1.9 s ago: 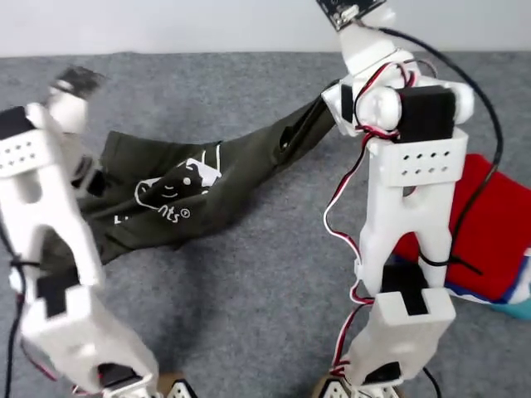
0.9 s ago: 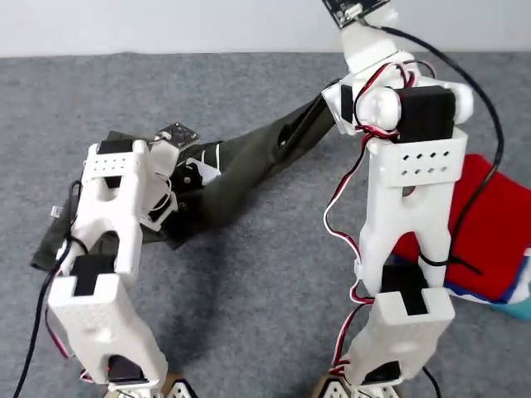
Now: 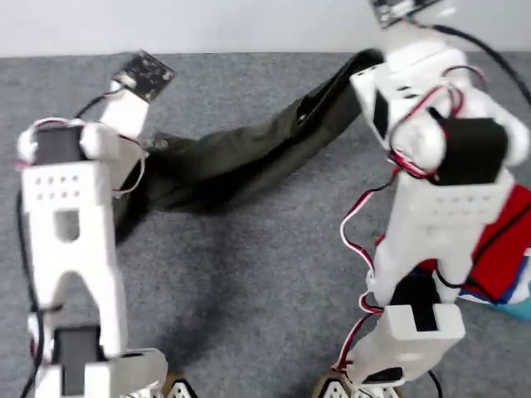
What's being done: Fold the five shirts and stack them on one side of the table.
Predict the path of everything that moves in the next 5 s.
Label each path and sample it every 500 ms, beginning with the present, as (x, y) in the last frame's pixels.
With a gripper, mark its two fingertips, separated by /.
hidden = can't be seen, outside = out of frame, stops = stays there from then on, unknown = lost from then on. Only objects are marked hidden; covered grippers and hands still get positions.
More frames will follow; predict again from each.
dark olive printed T-shirt: (216, 166) (241, 178) (254, 204) (260, 199) (269, 197) (264, 195) (259, 193) (255, 191) (252, 188) stops
left gripper: (139, 181)/(133, 176) (120, 187)/(114, 182) (138, 261)/(131, 256) (144, 253)/(134, 246) (190, 258)/(168, 246) (188, 239)/(168, 227) (185, 219)/(168, 209) (180, 203)/(165, 194) (169, 192)/(158, 185) (159, 181)/(150, 175) (144, 179)/(137, 174)
right gripper: (368, 66)/(375, 62) (359, 60)/(368, 56) (301, 110)/(308, 106) (333, 91)/(339, 87) (336, 90)/(343, 86) (336, 90)/(342, 86) (335, 91)/(342, 87) (335, 91)/(342, 86) (336, 89)/(342, 85) (336, 87)/(342, 83) (343, 74)/(349, 70)

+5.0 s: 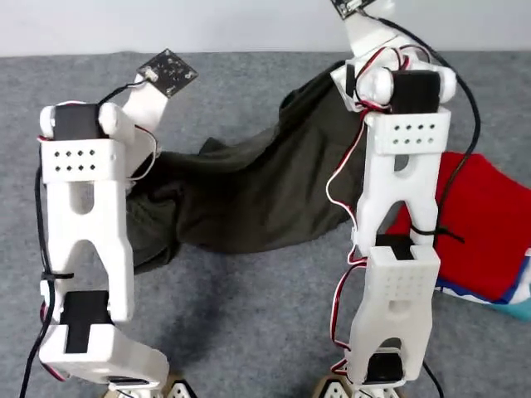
dark olive printed T-shirt: (251, 187) (251, 182) (220, 124) (249, 123) (266, 167) (269, 198) (257, 196) (245, 189) (236, 169) (237, 194) (240, 209)
left gripper: (144, 179)/(137, 174) (139, 169)/(133, 164) (73, 70)/(65, 66) (57, 48)/(49, 43) (33, 72)/(25, 67) (29, 116)/(22, 111) (78, 120)/(71, 115) (116, 116)/(110, 111) (116, 99)/(110, 94) (116, 143)/(110, 138) (123, 184)/(116, 179)
right gripper: (343, 74)/(349, 70) (348, 70)/(354, 66) (382, 21)/(392, 17) (466, 12)/(480, 9) (496, 72)/(511, 70) (479, 135)/(492, 132) (401, 88)/(411, 85) (334, 46)/(340, 43) (310, 35)/(317, 32) (310, 78)/(317, 74) (321, 122)/(328, 118)

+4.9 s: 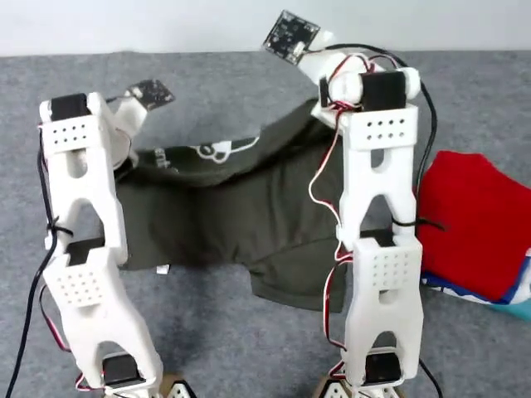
dark olive printed T-shirt: (241, 207) (236, 216) (234, 221) stops
left gripper: (124, 176)/(117, 171) (120, 218)/(114, 214) (123, 226)/(113, 220) (114, 226)/(98, 220) (103, 228)/(85, 219) (123, 230)/(106, 221) (136, 242)/(121, 237) (122, 234)/(110, 231) (145, 225)/(132, 221) (218, 241)/(207, 234) (272, 267)/(266, 257)
right gripper: (320, 113)/(327, 109) (326, 158)/(333, 153) (330, 237)/(337, 233) (326, 253)/(335, 247) (322, 244)/(336, 235) (297, 239)/(310, 231) (265, 237)/(276, 231) (255, 263)/(264, 258) (293, 248)/(302, 243) (372, 232)/(381, 229) (408, 244)/(417, 244)

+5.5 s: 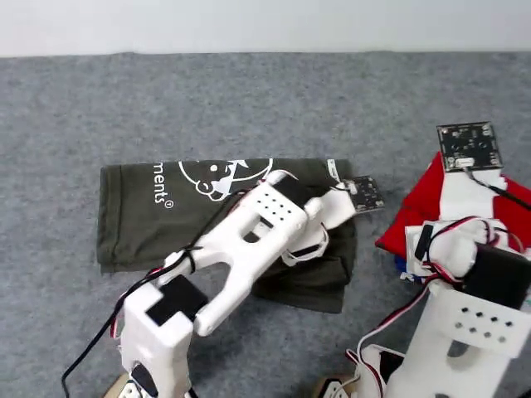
left gripper: (289, 266)/(284, 255) (292, 268)/(288, 257) (296, 269)/(292, 259) (291, 249)/(286, 240) (275, 233)/(269, 226) (277, 224)/(270, 217) (279, 221)/(272, 214) (280, 255)/(274, 245) (289, 296)/(284, 276) (296, 319)/(291, 295) (298, 316)/(293, 298)

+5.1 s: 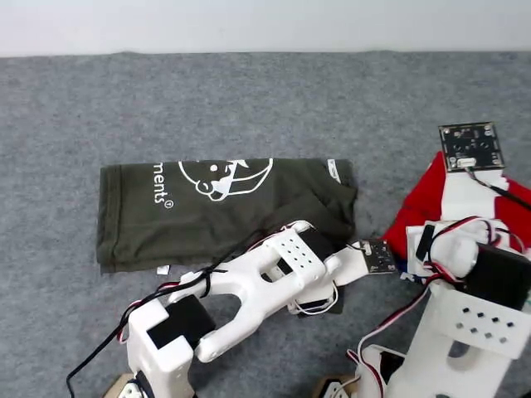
dark olive printed T-shirt: (232, 222) (231, 220) (228, 215) (225, 211) stops
left gripper: (299, 315)/(293, 298) (299, 294)/(296, 287) (291, 256)/(287, 250) (285, 228)/(281, 222) (279, 225)/(274, 219) (269, 229)/(263, 223) (259, 234)/(253, 227) (254, 225)/(243, 217) (195, 206)/(170, 202) (135, 208)/(100, 208) (129, 221)/(96, 221)

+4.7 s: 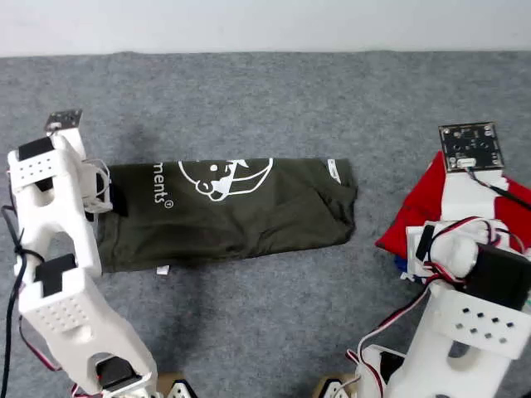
dark olive printed T-shirt: (225, 211) (225, 211) (224, 211) (202, 211) (216, 211) (236, 209) (254, 208) (261, 205) stops
left gripper: (125, 216)/(91, 216) (133, 225)/(100, 226) (120, 220)/(112, 220) (99, 211)/(92, 211) (158, 200)/(151, 198) (217, 195)/(210, 193) (269, 192)/(262, 188) (300, 191)/(292, 187) (294, 183)/(281, 177) (270, 166)/(250, 159) (259, 170)/(238, 164)

